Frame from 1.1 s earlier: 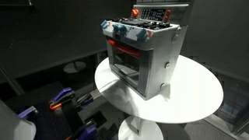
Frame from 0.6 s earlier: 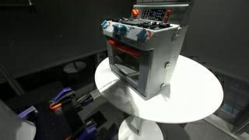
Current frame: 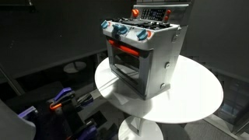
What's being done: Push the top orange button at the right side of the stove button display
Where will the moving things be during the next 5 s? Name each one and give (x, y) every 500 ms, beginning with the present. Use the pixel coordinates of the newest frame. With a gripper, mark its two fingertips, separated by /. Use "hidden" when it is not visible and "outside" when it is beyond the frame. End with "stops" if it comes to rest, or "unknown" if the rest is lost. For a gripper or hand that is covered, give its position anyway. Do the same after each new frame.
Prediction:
black robot gripper: outside outside outside (164, 8)/(183, 3) (168, 11)/(186, 7) (168, 11)/(187, 7) (168, 11)/(187, 7) outside outside outside outside

